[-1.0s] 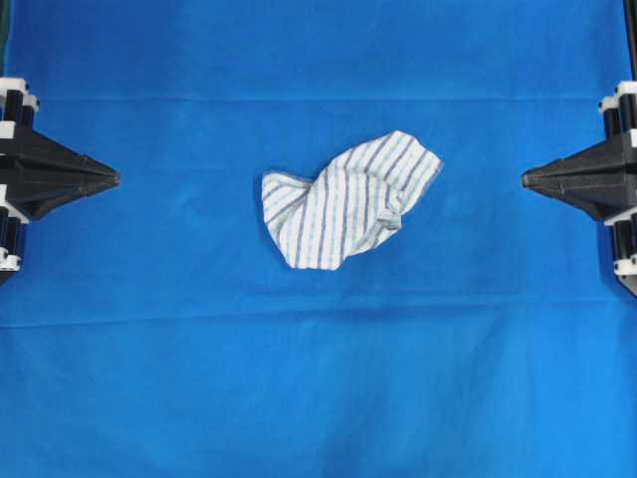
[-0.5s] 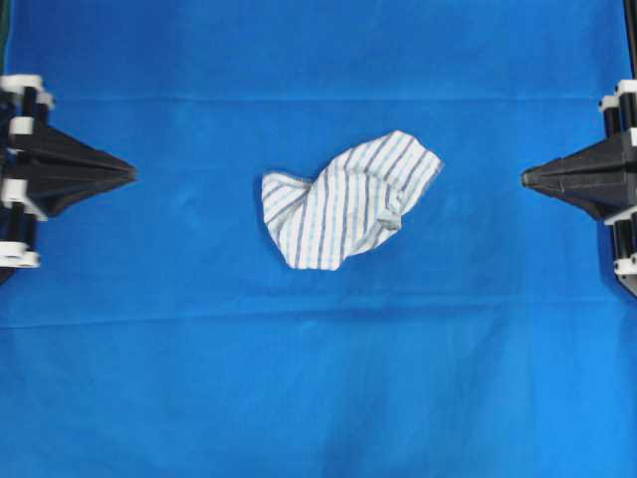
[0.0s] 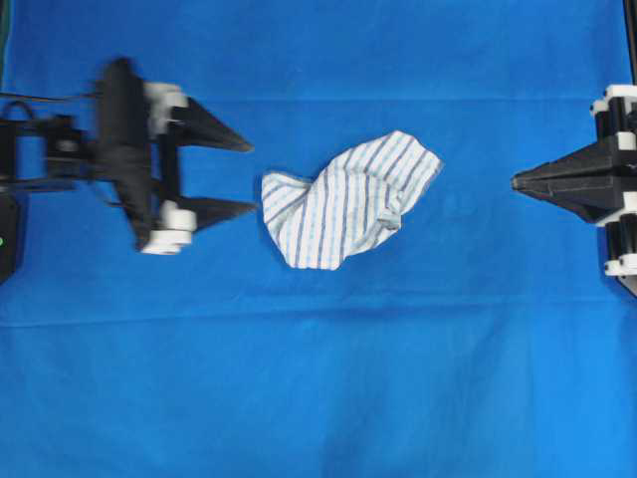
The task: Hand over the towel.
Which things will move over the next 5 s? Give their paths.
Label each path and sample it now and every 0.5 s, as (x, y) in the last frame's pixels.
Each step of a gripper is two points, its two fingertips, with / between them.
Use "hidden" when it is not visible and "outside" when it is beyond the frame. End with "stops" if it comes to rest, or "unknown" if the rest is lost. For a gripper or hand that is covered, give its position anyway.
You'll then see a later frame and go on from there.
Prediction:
white towel with blue stripes: (347, 199) (352, 198) (356, 197) (336, 186) (289, 170) (274, 163) (275, 165) (257, 169) (256, 168) (260, 168) (297, 166)
robot's left gripper: (254, 139)/(258, 210) (292, 183)/(298, 246) (300, 203)/(303, 234) (295, 174)/(296, 186) (227, 132)/(228, 147) (222, 140)/(221, 155) (224, 141)/(223, 157) (224, 142)/(224, 157) (224, 145)/(224, 160) (224, 147)/(224, 162) (211, 103)/(210, 196)
robot's right gripper: (509, 209)/(506, 185) (496, 214)/(494, 191) (494, 215)/(491, 192) (494, 215)/(492, 192) (500, 212)/(497, 188) (489, 219)/(485, 180) (389, 232)/(388, 140) (256, 238)/(257, 149) (238, 211)/(240, 158) (238, 195)/(239, 169) (289, 194)/(289, 168)

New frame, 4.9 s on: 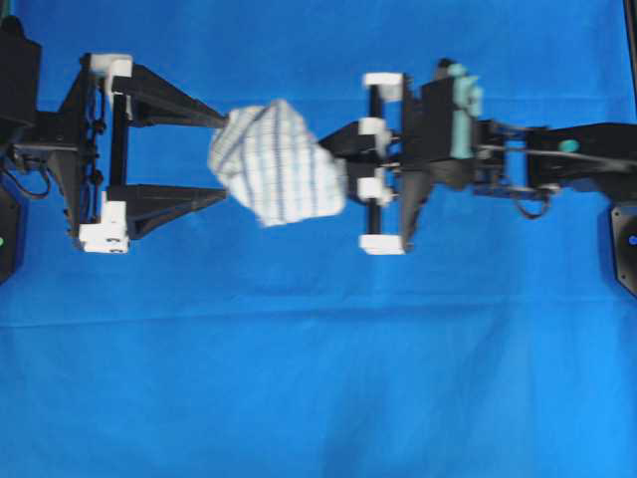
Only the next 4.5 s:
white towel with blue stripes: (277, 164) (392, 176) (376, 174) (311, 203) (309, 212) (312, 218) (316, 224) (320, 230) stops
robot's left gripper: (218, 104)/(216, 197) (173, 102)/(169, 196) (169, 103)/(165, 197) (171, 104)/(168, 198) (172, 106)/(168, 199) (172, 106)/(168, 199) (172, 106)/(168, 199) (172, 107)/(169, 200) (99, 110)/(92, 203) (58, 146)/(51, 229)
robot's right gripper: (273, 195)/(273, 168) (387, 202)/(387, 175) (373, 197)/(373, 172) (327, 221)/(329, 201) (330, 231)/(331, 212) (327, 245)/(332, 179) (372, 206)/(375, 121) (422, 198)/(425, 107) (510, 199)/(511, 106) (556, 227)/(555, 149)

